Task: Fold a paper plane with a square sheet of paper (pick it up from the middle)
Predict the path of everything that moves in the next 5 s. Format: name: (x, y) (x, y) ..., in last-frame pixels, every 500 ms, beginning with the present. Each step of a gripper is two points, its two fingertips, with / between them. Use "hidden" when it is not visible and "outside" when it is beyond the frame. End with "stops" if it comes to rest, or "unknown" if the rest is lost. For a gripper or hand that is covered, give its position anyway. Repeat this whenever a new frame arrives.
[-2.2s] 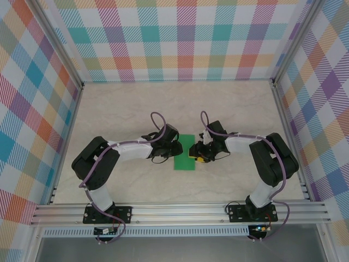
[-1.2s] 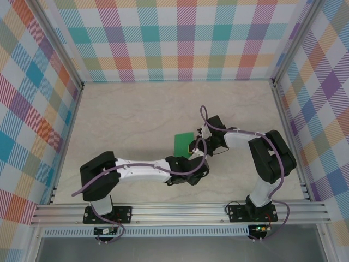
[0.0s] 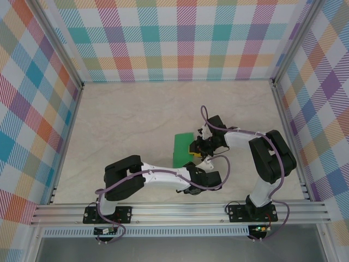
robot's left gripper: (189, 165)/(190, 167) (188, 165)/(188, 165) (186, 165)/(186, 165) (186, 162)/(186, 162) (183, 158)/(183, 158) (179, 156)/(179, 156) (177, 154)/(177, 154) stops
robot's right gripper: (189, 152)/(191, 154) (193, 149)/(197, 151) (193, 144)/(194, 145) (186, 144)/(188, 145) (188, 146)/(190, 146) (188, 146)/(190, 146) (188, 145)/(190, 146) (187, 140)/(190, 141) stops

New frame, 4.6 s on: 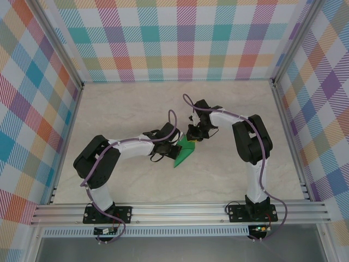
robot's right gripper: (188, 141)/(190, 141) (188, 141)/(190, 141) (188, 141)/(190, 141) (189, 140)/(191, 140) (190, 146)/(191, 147) (184, 150)/(185, 151) (187, 137)/(188, 137) (188, 140)/(189, 140) stops

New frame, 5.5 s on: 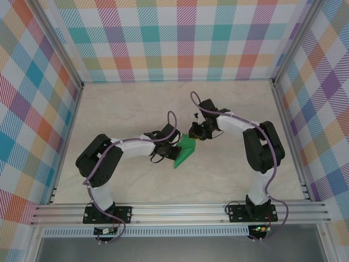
robot's right gripper: (190, 137)/(193, 138) (188, 150)/(189, 150) (180, 154)/(181, 154) (182, 156)/(183, 156) (188, 150)/(189, 151) (191, 149)/(192, 150) (193, 149)/(194, 149) (188, 156)/(189, 156) (183, 160)/(183, 161) (181, 160)/(182, 161) (180, 162)/(181, 163)

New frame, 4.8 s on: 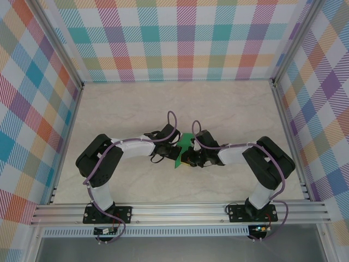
robot's right gripper: (180, 161)/(181, 162) (179, 162)/(181, 163) (177, 164)/(178, 165) (175, 165)/(177, 166) (174, 165)/(175, 165) (175, 162)/(176, 163) (176, 162)/(177, 163) (179, 157)/(180, 158) (183, 154)/(185, 154) (185, 153)/(187, 154) (190, 151)/(191, 152)

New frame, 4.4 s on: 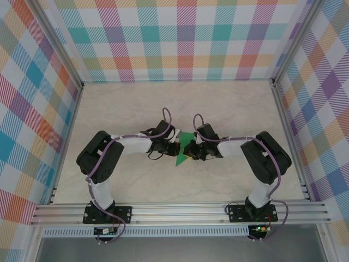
robot's left gripper: (178, 151)/(178, 151) (178, 151)/(178, 151) (177, 152)/(177, 152) (177, 152)/(177, 152) (166, 148)/(172, 149) (175, 152)/(177, 152) (178, 152)/(179, 152) (175, 153)/(176, 154) (174, 153)/(177, 154) (177, 156)/(185, 159) (180, 158)/(185, 161)
robot's right gripper: (184, 154)/(185, 154) (189, 150)/(191, 151) (193, 147)/(194, 148) (194, 146)/(196, 147) (195, 147)/(197, 148) (196, 146)/(201, 149) (191, 148)/(196, 151) (188, 146)/(192, 148) (188, 146)/(190, 147) stops

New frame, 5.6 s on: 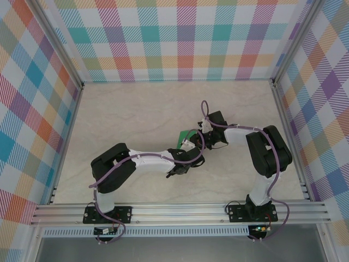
robot's left gripper: (177, 157)/(180, 159) (176, 157)/(180, 158) (176, 157)/(178, 158) (177, 159)/(177, 159) (176, 163)/(176, 163) (177, 164)/(177, 164) (176, 163)/(178, 164) (175, 162)/(177, 163) (176, 163)/(176, 163) stops
robot's right gripper: (188, 145)/(189, 145) (188, 145)/(189, 145) (188, 145)/(189, 145) (188, 144)/(190, 145) (187, 146)/(193, 149) (184, 147)/(189, 150) (185, 149)/(188, 150) (186, 149)/(188, 150) (187, 149)/(189, 151) (191, 145)/(198, 147) (189, 149)/(193, 151)

